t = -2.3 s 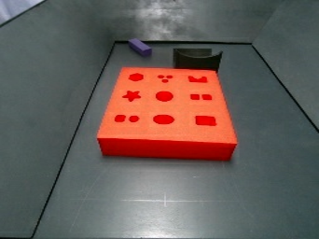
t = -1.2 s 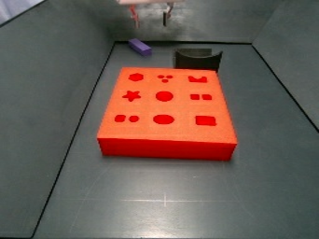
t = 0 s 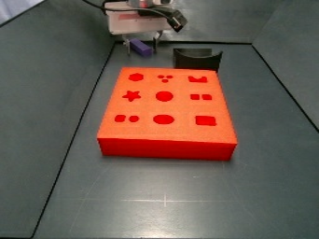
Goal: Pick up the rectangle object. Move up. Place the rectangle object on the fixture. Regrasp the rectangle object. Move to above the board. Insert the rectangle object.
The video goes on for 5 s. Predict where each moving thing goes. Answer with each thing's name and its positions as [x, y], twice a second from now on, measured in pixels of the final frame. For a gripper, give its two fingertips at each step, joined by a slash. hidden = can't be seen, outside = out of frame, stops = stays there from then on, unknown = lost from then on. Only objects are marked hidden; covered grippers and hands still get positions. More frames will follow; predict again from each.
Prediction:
purple rectangular block: [141, 47] [142, 47] [140, 47] [139, 41] [140, 31] [140, 16] hidden hidden [158, 14] [177, 24] [194, 22]
gripper: [155, 50]/[132, 53] [148, 51]/[138, 53] [146, 50]/[136, 51] [145, 46]/[134, 47] [146, 33]/[135, 34] [146, 20]/[135, 21] [145, 4]/[133, 5] [150, 1]/[137, 2] [168, 19]/[154, 21] [186, 30]/[171, 31] [206, 20]/[190, 22]

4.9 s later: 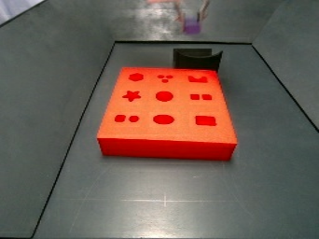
purple rectangular block: [192, 26] [201, 4] [200, 7] [200, 26] [199, 44] [198, 52] stops
gripper: [201, 27]/[186, 29] [211, 7]/[196, 9] [212, 6]/[196, 7] [208, 27]/[194, 27] [206, 52]/[193, 52] [206, 57]/[193, 57] [216, 51]/[186, 50] [221, 27]/[189, 25] [228, 9]/[192, 6] [229, 3]/outside [227, 2]/outside

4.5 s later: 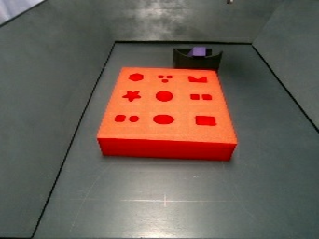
purple rectangular block: [198, 53] [198, 53] [198, 53] [198, 53] [198, 53] [198, 53] [198, 53] [198, 53] hidden hidden [216, 1]
gripper: [229, 3]/outside [227, 2]/outside outside outside outside [219, 8]/[185, 6] [213, 32]/[182, 31] [210, 51]/[181, 51] [205, 50]/[192, 50] [216, 26]/[202, 26] outside

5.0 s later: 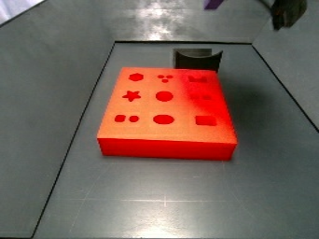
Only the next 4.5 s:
purple rectangular block: [216, 1] hidden hidden hidden hidden [189, 6] [208, 56] [212, 76] [213, 88] [213, 98]
gripper: outside outside outside outside outside outside [222, 58]/[197, 57] [233, 90]/[210, 91] [221, 94]/[199, 94] [223, 101]/[201, 102]

